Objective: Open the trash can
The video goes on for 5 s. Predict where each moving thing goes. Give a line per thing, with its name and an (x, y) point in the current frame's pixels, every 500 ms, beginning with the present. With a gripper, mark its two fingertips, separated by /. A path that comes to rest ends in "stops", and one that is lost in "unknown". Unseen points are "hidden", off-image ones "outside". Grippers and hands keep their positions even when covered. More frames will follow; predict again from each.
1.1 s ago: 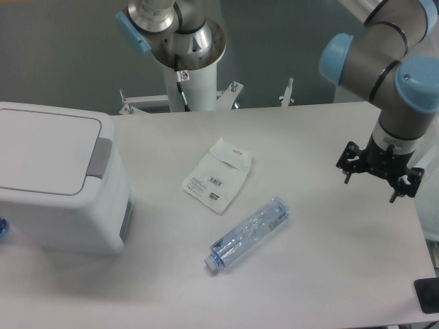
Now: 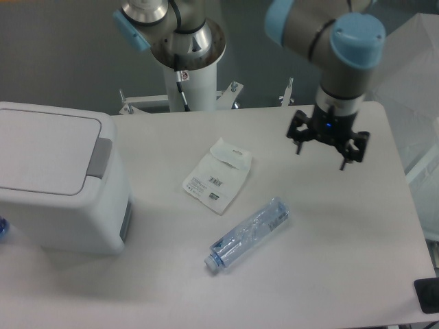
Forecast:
white trash can lid: (43, 151) (43, 151) (43, 151) (43, 151) (43, 151) (43, 151) (43, 151) (43, 151) (38, 144) (33, 136) (23, 126)
gripper: (341, 172)/(300, 159) (274, 166)/(232, 148) (216, 169)/(170, 154) (186, 176)/(135, 161) (152, 190)/(101, 175) (151, 189)/(101, 174) (157, 188)/(108, 175) (157, 190)/(109, 177) (153, 183)/(104, 169) (149, 185)/(100, 172) (150, 187)/(101, 174)

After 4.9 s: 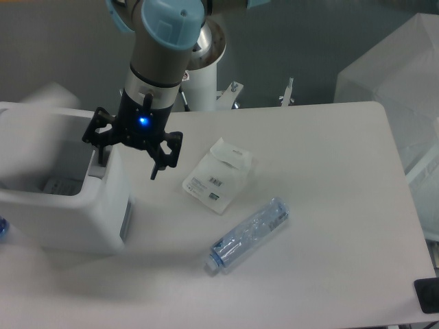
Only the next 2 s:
white trash can lid: (29, 130) (1, 113) stops
gripper: (150, 186)/(101, 174) (149, 186)/(101, 174) (173, 195)/(122, 182) (265, 195)/(221, 189) (317, 204)/(272, 195)

